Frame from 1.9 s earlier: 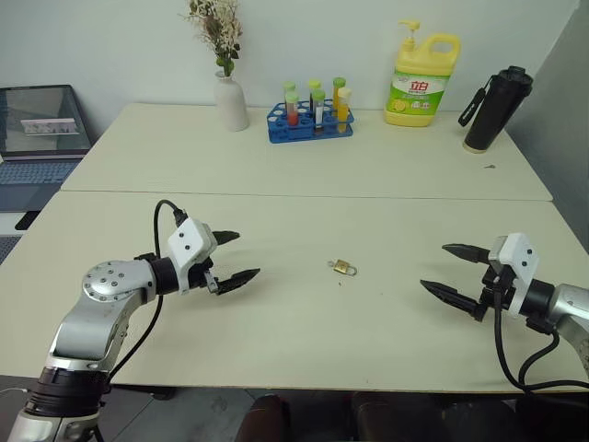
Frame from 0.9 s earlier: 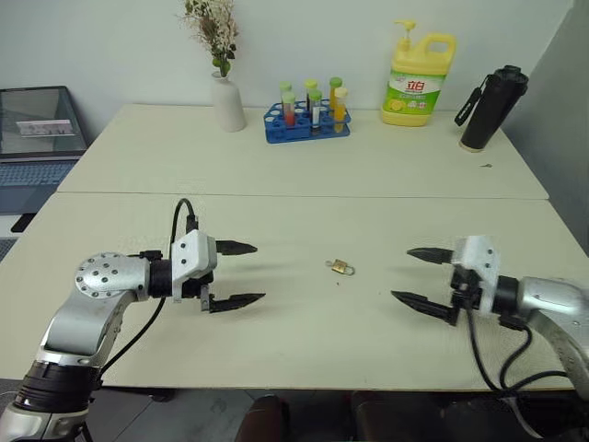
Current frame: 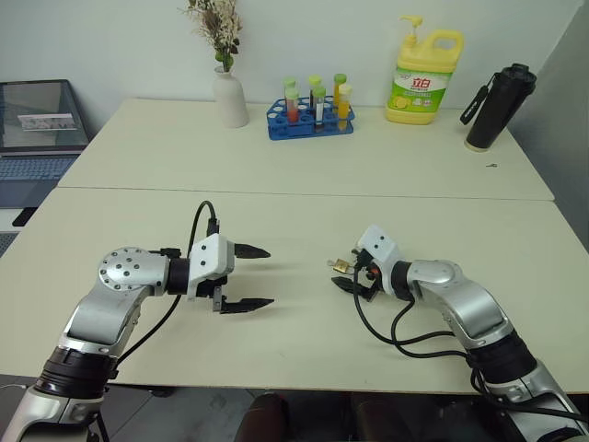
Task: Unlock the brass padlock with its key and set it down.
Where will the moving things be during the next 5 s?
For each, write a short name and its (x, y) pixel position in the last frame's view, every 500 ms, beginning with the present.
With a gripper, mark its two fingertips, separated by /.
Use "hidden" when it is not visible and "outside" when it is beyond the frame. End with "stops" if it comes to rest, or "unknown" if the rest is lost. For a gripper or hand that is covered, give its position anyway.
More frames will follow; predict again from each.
brass padlock: (344, 267) (344, 266) (355, 255) (364, 247) (357, 237) (350, 229) (348, 229) stops
small metal key: (331, 263) (331, 263) (342, 251) (346, 244) (339, 235) (332, 229) (330, 229) stops
left gripper: (271, 255)/(274, 300) (273, 255)/(276, 301) (277, 254)/(284, 296) (286, 239)/(298, 274) (305, 227)/(319, 260) (323, 217)/(337, 247) (329, 222)/(335, 236) (332, 227)/(335, 232) (330, 231)/(333, 234) (328, 233)/(331, 237) (323, 227)/(327, 238)
right gripper: (352, 251)/(331, 278) (346, 256)/(334, 270) (352, 249)/(346, 260) (357, 237)/(354, 253) (350, 227)/(349, 243) (344, 220)/(343, 236) (342, 220)/(341, 237) stops

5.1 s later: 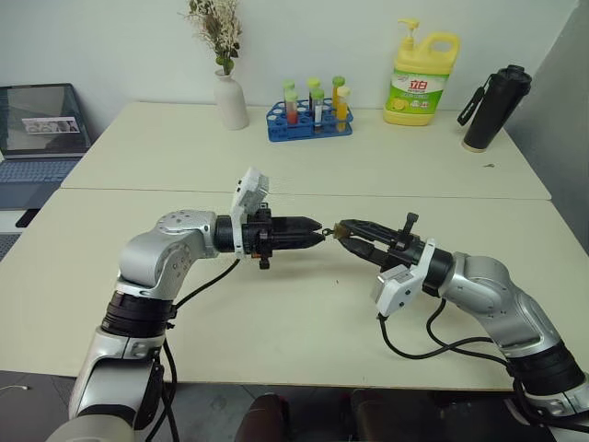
left gripper: (322, 226)/(326, 239) (328, 227)/(332, 240) (331, 229)/(334, 235) (333, 230)/(335, 234) (333, 229)/(335, 234) (333, 227)/(334, 234) (329, 220)/(335, 236) (326, 213)/(337, 237) (333, 213)/(344, 235) (340, 218)/(347, 233) (340, 222)/(346, 233)
right gripper: (339, 221)/(339, 239) (339, 223)/(338, 240) (339, 221)/(339, 240) (340, 221)/(339, 239) (340, 221)/(339, 240) (340, 222)/(338, 240) (339, 220)/(338, 239) (339, 219)/(338, 238) (339, 218)/(338, 238) (339, 219)/(339, 239) (350, 211)/(345, 241)

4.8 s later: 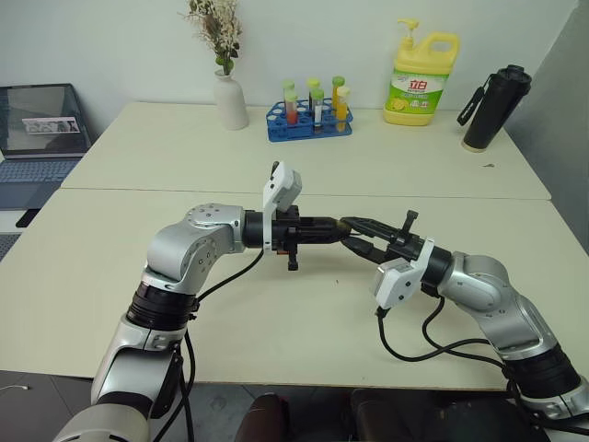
brass padlock: (346, 227) (341, 227) (337, 222) (337, 224) (335, 232) (335, 237) (335, 235) (328, 240) (327, 255) (327, 270) (327, 276)
left gripper: (341, 222)/(348, 233) (338, 222)/(344, 232) (332, 217)/(339, 227) (333, 219)/(339, 230) (329, 227)/(337, 239) (330, 228)/(337, 241) (330, 225)/(338, 237) (323, 232)/(331, 241) (323, 245)/(332, 255) (323, 259)/(334, 270) (321, 262)/(335, 274)
right gripper: (341, 219)/(341, 239) (364, 200)/(352, 244) (357, 225)/(355, 235) (346, 224)/(347, 227) (347, 226)/(347, 229) (347, 237)/(347, 240) (352, 248)/(351, 252) (368, 248)/(366, 262) (365, 256)/(362, 285) (361, 264)/(358, 308) (360, 267)/(356, 318)

